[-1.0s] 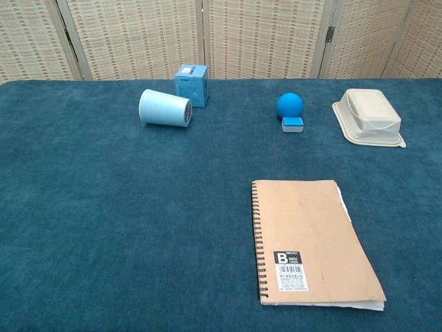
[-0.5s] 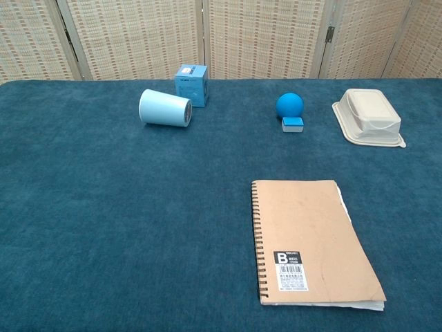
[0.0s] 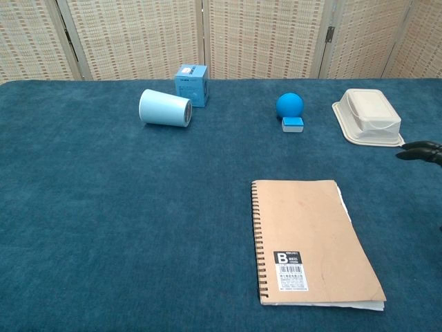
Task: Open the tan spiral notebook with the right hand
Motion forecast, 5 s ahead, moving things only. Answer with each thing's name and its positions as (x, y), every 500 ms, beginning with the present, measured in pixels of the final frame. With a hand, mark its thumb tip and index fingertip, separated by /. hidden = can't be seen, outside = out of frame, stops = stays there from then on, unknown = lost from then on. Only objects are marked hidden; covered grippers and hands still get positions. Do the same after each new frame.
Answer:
tan spiral notebook: (311, 244) (311, 244) (311, 244) (310, 244) (305, 243) (280, 237) (231, 224) (205, 214) (184, 225) stops
right robot hand: (440, 228)/(396, 156) (390, 235)/(347, 163) (367, 240)/(326, 171) (355, 243)/(317, 176) (350, 240)/(313, 174) (328, 227)/(291, 158) (263, 203)/(225, 134) (179, 168)/(142, 98) (142, 168)/(112, 106) outside outside

